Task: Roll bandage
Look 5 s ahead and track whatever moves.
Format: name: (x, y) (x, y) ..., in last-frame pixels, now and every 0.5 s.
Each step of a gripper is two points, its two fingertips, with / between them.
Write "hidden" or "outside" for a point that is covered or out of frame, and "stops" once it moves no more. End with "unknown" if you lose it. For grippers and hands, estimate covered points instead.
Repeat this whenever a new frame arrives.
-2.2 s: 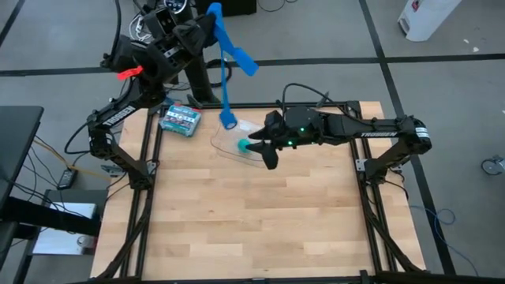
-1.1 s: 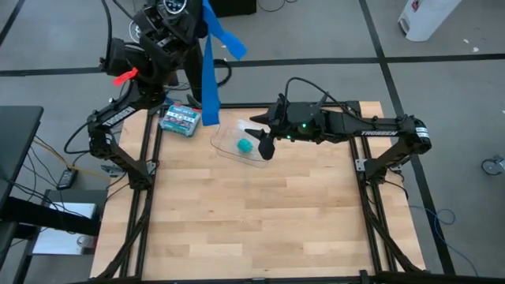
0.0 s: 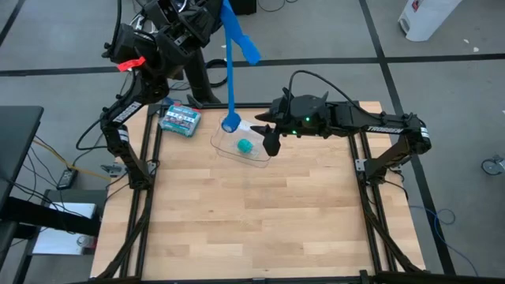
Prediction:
blue bandage: (236, 58) (237, 68) (231, 66) (231, 66) (231, 64) (231, 62) (228, 62) (225, 62) stops
robot's left gripper: outside (222, 10)/(222, 10) (219, 11)/(218, 11) (216, 9)/(216, 9) (214, 7)/(214, 8) (212, 5)/(212, 6) (209, 2)/(208, 2) (206, 1)/(206, 1) outside stops
robot's right gripper: (252, 127)/(256, 118) (252, 132)/(255, 124) (244, 135)/(248, 126) (241, 135)/(245, 126) (241, 137)/(245, 128) (240, 133)/(244, 123) (239, 129)/(243, 120) (239, 122)/(243, 112) (237, 126)/(240, 116) (237, 127)/(240, 118) (236, 131)/(239, 121)

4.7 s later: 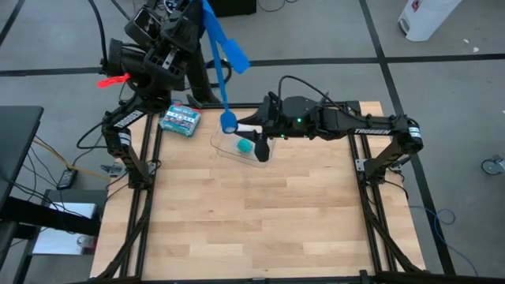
blue bandage: (224, 60) (222, 62) (238, 65) (259, 69) (262, 71) (256, 70) (249, 68) (240, 64) (233, 63) (234, 63) (230, 63)
robot's left gripper: outside outside (225, 9)/(224, 10) (250, 24)/(250, 24) (256, 24)/(256, 24) (250, 20)/(250, 21) (233, 9)/(233, 9) (225, 4)/(225, 5) (217, 1)/(217, 2) stops
robot's right gripper: (236, 132)/(238, 122) (236, 136)/(239, 127) (240, 146)/(242, 137) (261, 140)/(265, 132) (262, 145)/(266, 137) (258, 139)/(262, 131) (255, 134)/(260, 127) (252, 131)/(257, 123) (244, 127)/(248, 119) (241, 125)/(245, 117) (236, 126)/(240, 118)

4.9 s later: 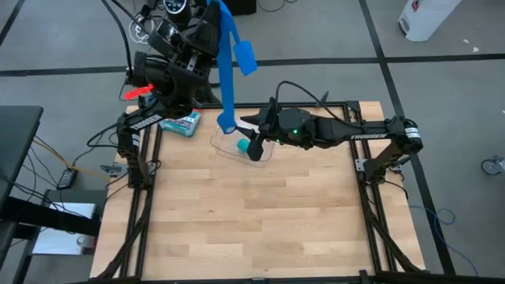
blue bandage: (230, 63) (230, 63) (230, 66) (230, 69) (233, 75) (246, 85) (271, 94) (291, 101) (299, 96) (303, 87) (307, 79)
robot's left gripper: (217, 1)/(217, 2) (217, 2)/(217, 2) (218, 3)/(218, 4) (213, 2)/(213, 3) (230, 51)/(229, 51) (237, 68)/(237, 69) (260, 98)/(260, 98) (276, 138)/(276, 139) (274, 148)/(272, 155) (257, 161)/(256, 169) (277, 127)/(280, 134)
robot's right gripper: (237, 127)/(241, 119) (236, 128)/(239, 120) (237, 124)/(238, 121) (250, 123)/(250, 123) (266, 99)/(266, 99) (281, 81)/(281, 81) (302, 63)/(302, 63) (318, 51)/(318, 51) (318, 52)/(318, 52) (318, 51)/(318, 51) (310, 62)/(310, 62)

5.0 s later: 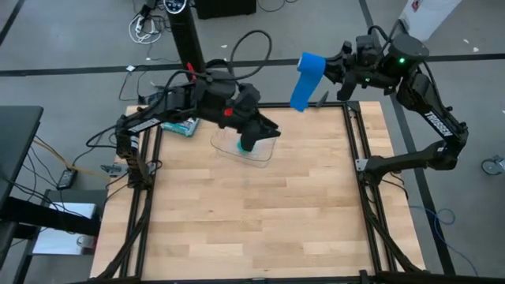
blue bandage: (307, 79) (297, 101) (290, 117) (290, 112) (290, 117) (290, 109) (286, 123) (286, 122) (287, 119) (289, 112) (292, 105)
robot's left gripper: (277, 127)/(280, 134) (281, 120)/(284, 129) (280, 117)/(283, 127) (274, 121)/(277, 131) (278, 116)/(281, 126) (284, 120)/(284, 121) (280, 123)/(280, 123) (282, 130)/(282, 130) (279, 121)/(279, 121) stops
robot's right gripper: (310, 62)/(310, 62) (303, 77)/(303, 77) (294, 84)/(294, 84) (293, 86)/(293, 86) (293, 83)/(293, 83) (294, 81)/(294, 81) (300, 86)/(300, 86) (306, 77)/(306, 77) (307, 90)/(307, 90) (318, 75)/(318, 75) (316, 62)/(316, 62)

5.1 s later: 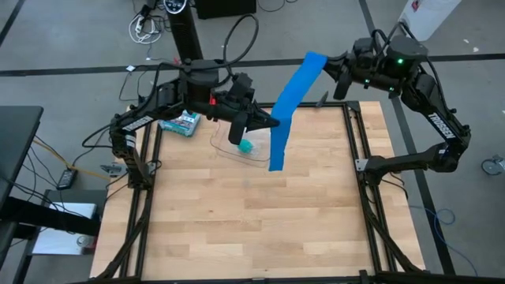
blue bandage: (293, 104) (296, 103) (298, 102) (300, 101) (298, 102) (296, 104) (294, 111) (293, 115) (290, 118) (287, 126) (288, 138)
robot's left gripper: (279, 124)/(279, 124) (286, 126)/(286, 127) (289, 124)/(289, 125) (286, 118)/(286, 118) (284, 107)/(284, 108) (284, 100)/(285, 100) (284, 93)/(284, 94) (284, 93)/(287, 102) (276, 98)/(279, 112) (271, 101)/(272, 116) (272, 105)/(273, 120)
robot's right gripper: (316, 60)/(316, 60) (315, 57)/(315, 57) (317, 55)/(317, 55) (318, 64)/(318, 64) (316, 73)/(316, 73) (304, 87)/(304, 87) (301, 101)/(301, 101) (295, 109)/(295, 109) (301, 107)/(301, 107) (305, 108)/(305, 108) (298, 119)/(298, 119)

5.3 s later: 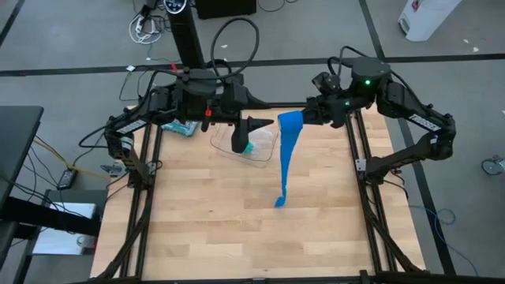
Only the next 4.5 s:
blue bandage: (288, 145) (277, 147) (276, 145) (275, 143) (273, 141) (273, 132) (274, 116) stops
robot's left gripper: (271, 107)/(272, 121) (267, 108)/(269, 122) (267, 107)/(269, 122) (268, 109)/(270, 118) (269, 111)/(269, 113) (266, 100)/(267, 101) (268, 88)/(269, 89) stops
robot's right gripper: (289, 121)/(289, 121) (278, 121)/(278, 121) (275, 116)/(275, 116) (276, 117)/(276, 117) (279, 113)/(278, 112) (300, 111)/(298, 109) (288, 130)/(288, 126) (291, 132)/(291, 126) (282, 139)/(283, 133) (279, 138)/(279, 138)

